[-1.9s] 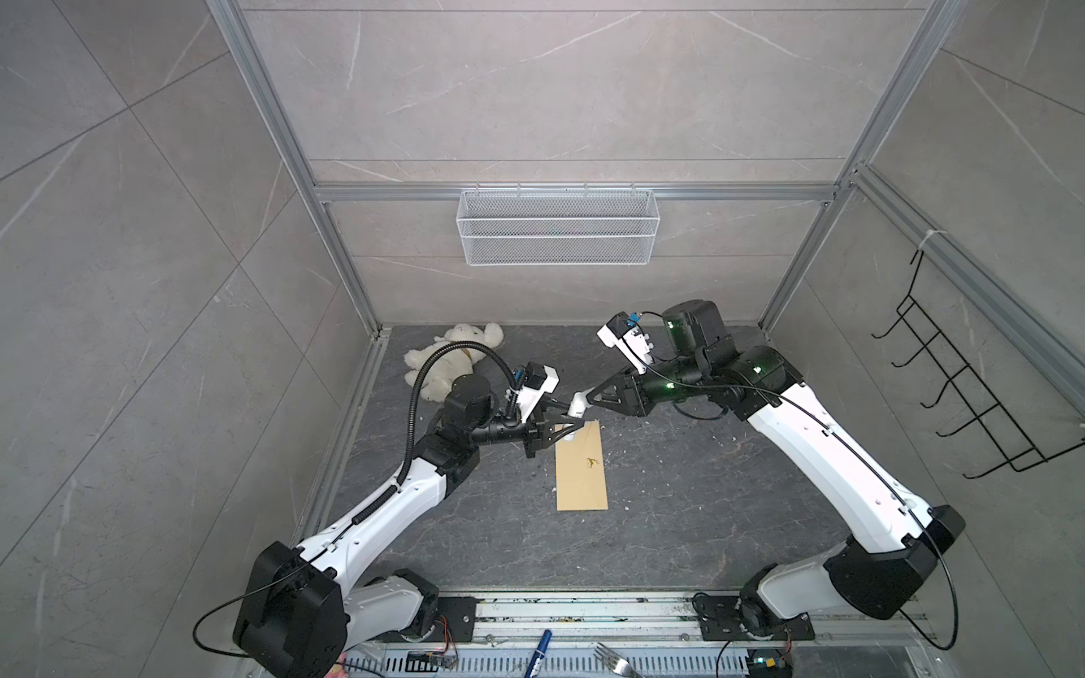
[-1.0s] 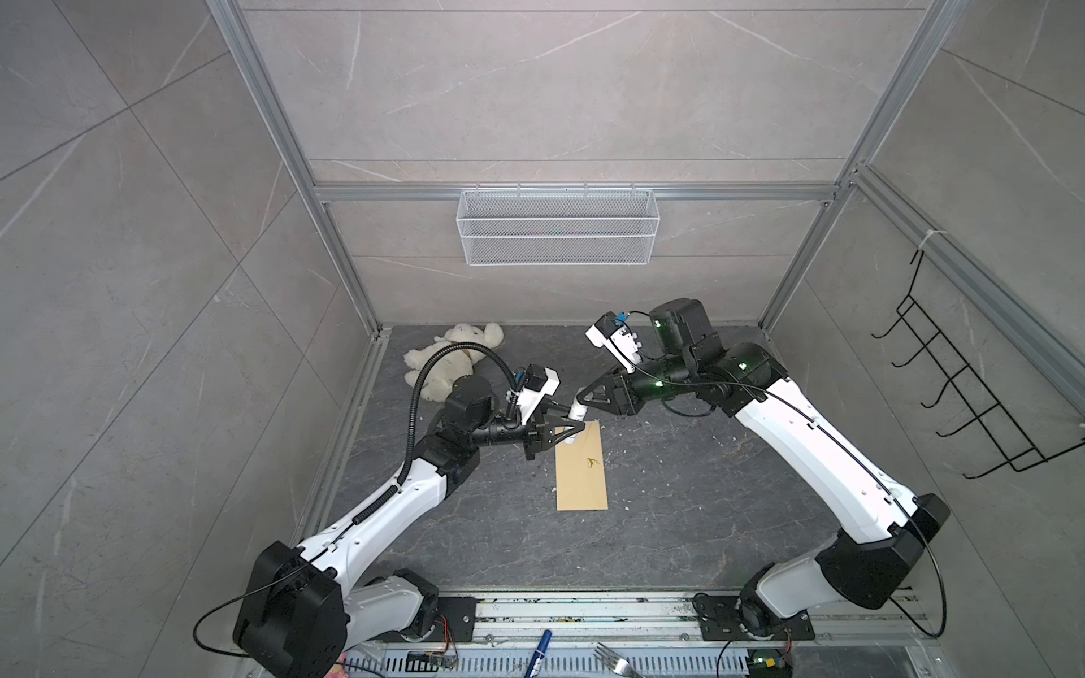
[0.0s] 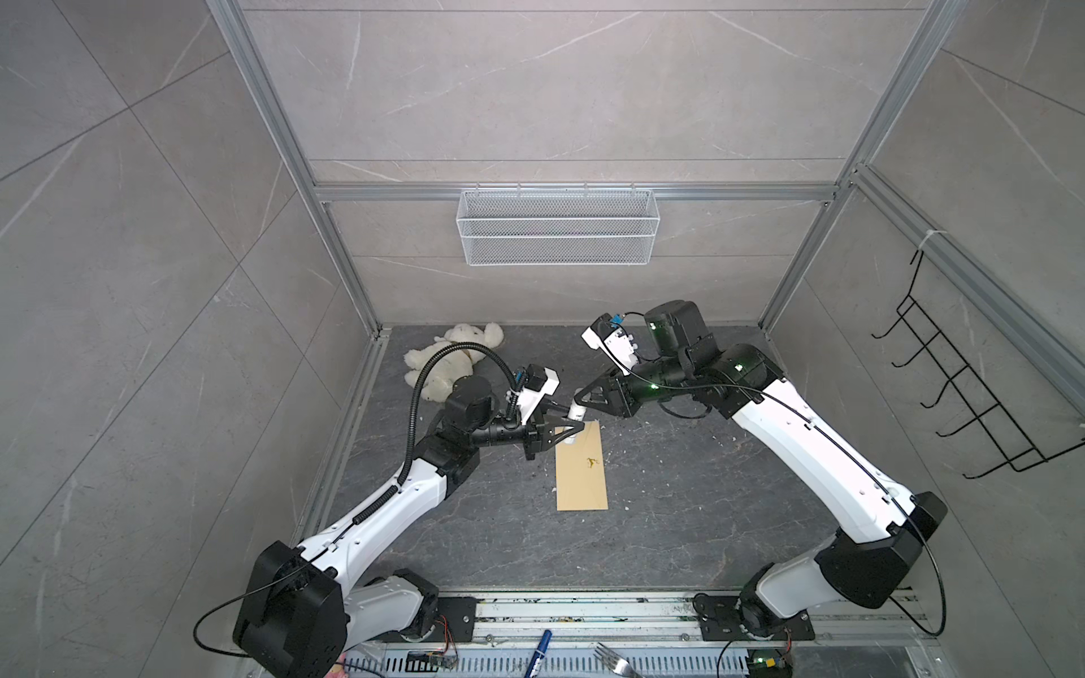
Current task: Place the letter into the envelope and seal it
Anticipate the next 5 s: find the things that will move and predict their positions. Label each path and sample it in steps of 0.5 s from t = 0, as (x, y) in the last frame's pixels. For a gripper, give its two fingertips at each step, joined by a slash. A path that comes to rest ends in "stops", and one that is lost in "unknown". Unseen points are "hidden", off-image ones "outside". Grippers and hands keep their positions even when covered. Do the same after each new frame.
white glue stick: (575, 419) (572, 424) (568, 432) (566, 439) (565, 444) (563, 446) (563, 443) (562, 423) (546, 393) (527, 407) (521, 433)
robot's left gripper: (579, 416)/(583, 425) (576, 418)/(580, 427) (573, 426)/(577, 434) (568, 437)/(573, 444) (565, 439)/(570, 446) (563, 440)/(569, 447) (564, 437)/(569, 444) (565, 417)/(571, 425) (545, 382)/(553, 387) (523, 415)/(533, 417) (520, 439)/(529, 439)
robot's right gripper: (576, 401)/(582, 396) (573, 406)/(579, 400) (567, 416)/(573, 411) (561, 427)/(567, 422) (557, 430)/(564, 425) (556, 432)/(563, 427) (557, 429)/(564, 423) (557, 415)/(570, 404) (592, 393)/(631, 367) (619, 387)/(667, 372) (639, 386)/(686, 378)

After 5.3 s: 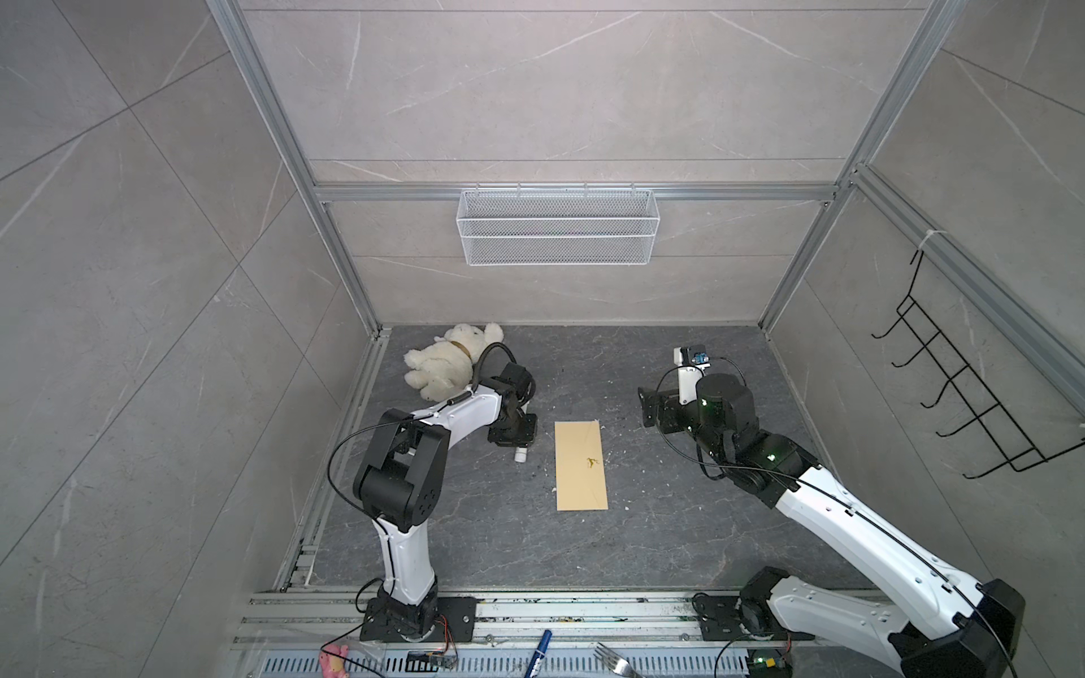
robot's left gripper: (520, 445)/(529, 445) (523, 449)/(532, 448) (523, 448)/(537, 447) (523, 448)/(541, 446) (521, 447)/(545, 444) (520, 445)/(548, 441) (483, 382)/(525, 382) (422, 413)/(467, 414) (405, 432)/(446, 429) stops
robot's right gripper: (640, 390)/(685, 382) (636, 391)/(680, 383) (627, 386)/(670, 378) (629, 385)/(671, 378) (638, 393)/(681, 387) (642, 397)/(685, 392) (653, 392)/(696, 389) (676, 407)/(721, 408) (691, 431)/(733, 434) (679, 418)/(719, 417) (677, 416)/(717, 415)

